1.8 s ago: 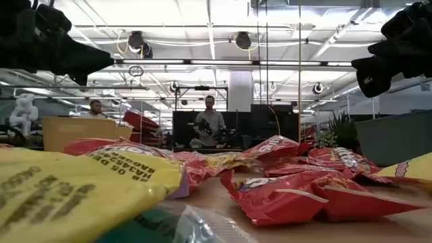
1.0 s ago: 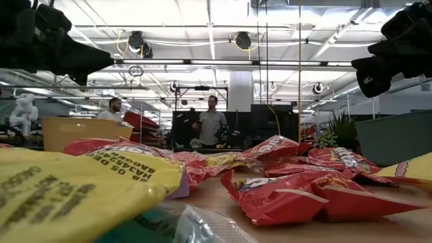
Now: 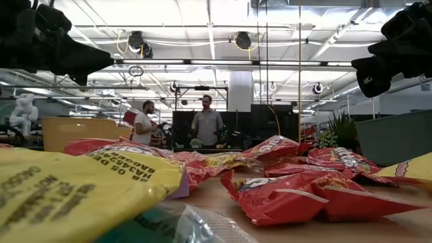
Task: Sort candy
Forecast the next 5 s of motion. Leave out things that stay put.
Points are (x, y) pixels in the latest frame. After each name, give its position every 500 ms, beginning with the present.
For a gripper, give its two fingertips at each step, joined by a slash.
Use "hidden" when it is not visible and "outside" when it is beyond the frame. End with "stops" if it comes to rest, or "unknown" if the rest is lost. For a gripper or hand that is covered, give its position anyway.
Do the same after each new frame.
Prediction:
robot's left gripper: (113, 63)/(108, 58) (113, 63)/(108, 58) (113, 63)/(108, 58) (113, 59)/(109, 53) (113, 53)/(109, 47) (115, 47)/(113, 40) (104, 42)/(104, 35) (101, 49)/(101, 33) (101, 50)/(103, 33) (113, 53)/(113, 36) (94, 65)/(91, 53)

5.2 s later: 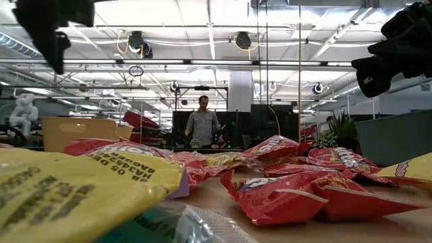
teal plastic basket: hidden hidden hidden hidden (2, 108) (27, 61) (105, 65) (169, 119) (174, 135) (179, 135) (183, 134)
robot's left gripper: (59, 76)/(51, 64) (22, 96)/(3, 81) (16, 108)/outside (8, 127)/outside outside (22, 50)/(21, 49) (152, 73)/(151, 73) (187, 115)/(187, 115) (190, 131)/(190, 131) (198, 133)/(198, 133) (202, 133)/(202, 133)

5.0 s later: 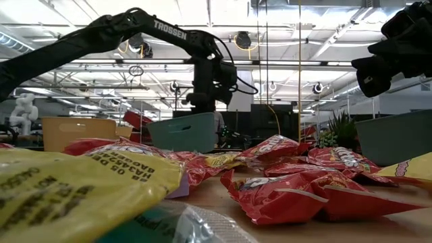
teal plastic basket: (183, 134) (189, 134) (191, 135) (193, 136) stops
robot's left gripper: (202, 133)/(202, 133) (204, 133)/(203, 133) (204, 131)/(203, 132) (208, 106)/(207, 106) (213, 82)/(214, 79) (220, 48)/(221, 44) (211, 63)/(214, 59) (160, 83)/(163, 78) (121, 66)/(121, 62) (104, 61)/(101, 56) (104, 59)/(99, 54)
robot's right gripper: (367, 51)/(352, 64) (367, 51)/(352, 64) (367, 51)/(352, 64) (368, 51)/(352, 64) (367, 51)/(352, 64) (367, 51)/(352, 64) (356, 54)/(344, 65) (324, 43)/(322, 50) (297, 51)/(308, 54) (306, 66)/(330, 67) (315, 84)/(348, 82)

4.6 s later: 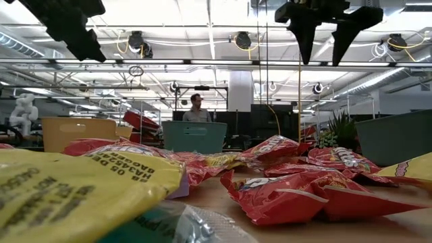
dark gray plastic basket: (400, 139) (401, 139) (402, 139) (403, 139) (402, 139) (393, 122) (359, 93) (289, 114) (277, 138) (277, 142) (277, 142)
robot's left gripper: (105, 61)/(101, 56) (104, 59)/(99, 54) (103, 58)/(98, 53) (103, 58)/(98, 53) (103, 58)/(98, 53) (102, 58)/(98, 53) (104, 57)/(99, 52) (105, 54)/(101, 48) (102, 44)/(97, 39) (113, 35)/(108, 29) (112, 60)/(107, 53)
robot's right gripper: (309, 66)/(336, 67) (313, 90)/(346, 89) (344, 132)/(381, 128) (338, 108)/(367, 106) (382, 137)/(415, 130) (392, 144)/(392, 144) (316, 90)/(316, 90) (260, 117)/(261, 117) (253, 140)/(254, 140) (248, 123)/(258, 123) (261, 60)/(272, 63)

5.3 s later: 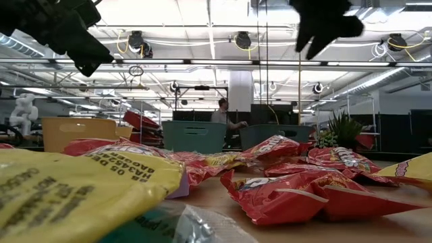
red Skittles packet: (273, 149) (273, 149) (273, 149) (273, 149) (273, 149) (273, 149) (275, 151) (267, 103) (259, 90) (268, 96) hidden
robot's left gripper: (112, 60)/(108, 53) (118, 73)/(116, 67) (121, 72)/(118, 66) (120, 72)/(118, 66) (120, 61)/(116, 54) (114, 66)/(109, 60) stops
robot's right gripper: (299, 53)/(308, 60) (338, 77)/(339, 86) (329, 96)/(333, 103) (306, 93)/(317, 105) (276, 57)/(280, 76) (276, 113)/(270, 119) (285, 159)/(280, 157) (270, 97)/(270, 97) (253, 78)/(253, 78) (269, 98)/(270, 98) (270, 101)/(280, 103)

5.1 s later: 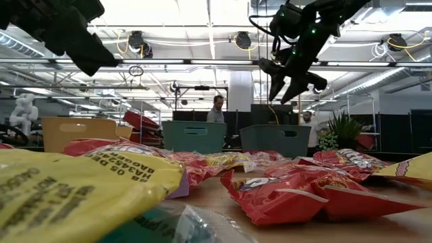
teal plastic basket: (194, 138) (194, 138) (194, 138) (194, 138) (195, 138) (200, 138) (205, 139) (208, 139) stops
robot's left gripper: (117, 62)/(112, 55) (129, 67)/(126, 58) (129, 68)/(125, 56) (111, 81)/(113, 72) (72, 102)/(71, 97) (70, 109)/(69, 106) (69, 115)/(67, 114) (69, 116)/(67, 114) (69, 116)/(66, 114) (69, 117)/(65, 116) (70, 131)/(67, 132)
robot's right gripper: (269, 101)/(280, 104) (254, 92)/(264, 98) (235, 73)/(241, 80) (202, 83)/(206, 88) (191, 114)/(193, 115) (196, 124)/(197, 124) (201, 126)/(201, 126) (208, 128)/(208, 128) (209, 124)/(209, 124) (212, 105)/(213, 106) (221, 59)/(222, 61)

